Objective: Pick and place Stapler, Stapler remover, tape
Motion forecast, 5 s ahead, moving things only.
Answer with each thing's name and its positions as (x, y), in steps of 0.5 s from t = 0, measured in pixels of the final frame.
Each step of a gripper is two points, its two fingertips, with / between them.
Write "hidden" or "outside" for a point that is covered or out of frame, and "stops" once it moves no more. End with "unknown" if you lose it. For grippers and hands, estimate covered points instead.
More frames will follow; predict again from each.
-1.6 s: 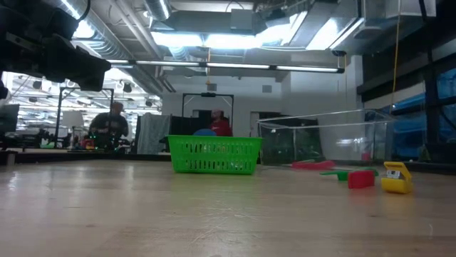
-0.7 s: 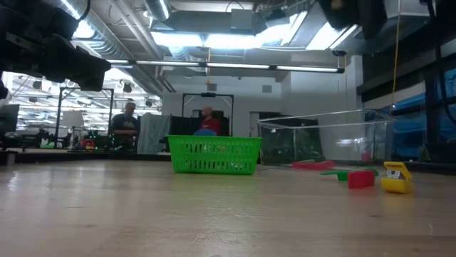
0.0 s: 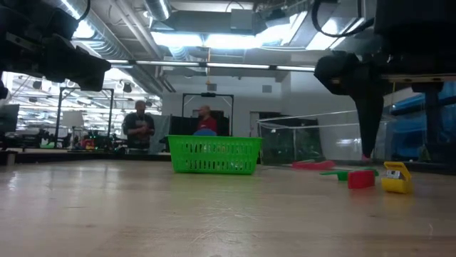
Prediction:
yellow tape dispenser: (397, 178) (404, 179) (410, 180) (401, 134) (342, 55) (323, 69) (314, 105) (305, 142) (298, 145) (292, 140) (285, 132)
robot's right gripper: (447, 174)/(366, 157) (448, 203)/(375, 186) (413, 190)/(397, 187) outside/(455, 139) (352, 32)/(345, 39) (301, 77)/(302, 80) (299, 115)/(301, 116) (300, 147)/(302, 147) (294, 156)/(299, 155) (288, 141)/(293, 141) (279, 125)/(283, 133)

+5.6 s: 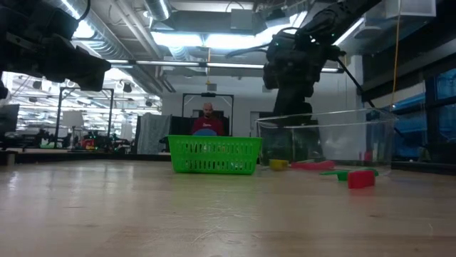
red stapler: (361, 179) (361, 179) (361, 179) (361, 179) (361, 179) (361, 179) (359, 175) (354, 166) (348, 157) (336, 135) (318, 105)
robot's right gripper: (275, 115)/(279, 127) (256, 87)/(255, 98) (249, 16)/(235, 29) (304, 4)/(270, 20) (373, 121)/(329, 124) (410, 148)/(357, 147) (386, 173)/(339, 166) (371, 194)/(344, 187) (360, 180)/(352, 178) (333, 122)/(326, 122) (301, 59)/(297, 61)

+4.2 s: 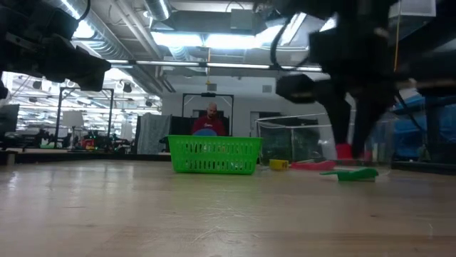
red stapler: (346, 153) (329, 123) (311, 93) (294, 64) (291, 96) (289, 125) (294, 142) (299, 158) (301, 164) stops
robot's right gripper: (354, 161)/(346, 161) (314, 90)/(308, 90) (297, 54)/(294, 55) (292, 66)/(290, 67) (286, 85)/(286, 87) (286, 131)/(287, 132) (295, 149)/(296, 149) (279, 128)/(280, 130) (275, 96)/(276, 103) (286, 36)/(281, 52) (309, 49)/(301, 64)

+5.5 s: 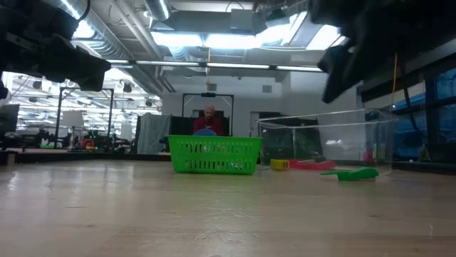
red stapler: (301, 164) (301, 164) (293, 162) (286, 159) (283, 161) (280, 162) stops
green staple remover: (351, 174) (351, 174) (351, 174) (352, 174) (354, 176) (356, 177) (326, 130) (271, 45) (249, 28) (260, 56) (274, 76)
clear plastic bin: (327, 141) (327, 141) (315, 142) (305, 142) (302, 142) (299, 143) stops
red staple remover: (315, 165) (315, 165) (309, 164) (306, 161) (307, 162) stops
robot's right gripper: (342, 87)/(323, 102) (395, 129)/(370, 130) (371, 175)/(352, 164) (376, 183)/(355, 175) (375, 181)/(356, 174) (369, 179)/(360, 176) (358, 156)/(350, 156) (273, 29)/(269, 33) (250, 24)/(248, 26) (265, 56)/(264, 58) (280, 78)/(280, 80)

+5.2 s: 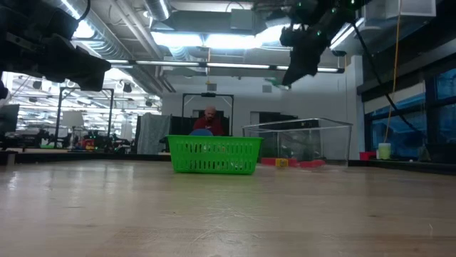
green staple remover: (278, 84) (287, 123) (288, 148) (287, 161) stops
robot's right gripper: (282, 83)/(283, 85) (292, 129)/(293, 130) (285, 123)/(289, 125) (260, 77)/(264, 85) (255, 1)/(251, 25) outside outside outside/(399, 16) outside outside/(419, 31) outside/(427, 34)

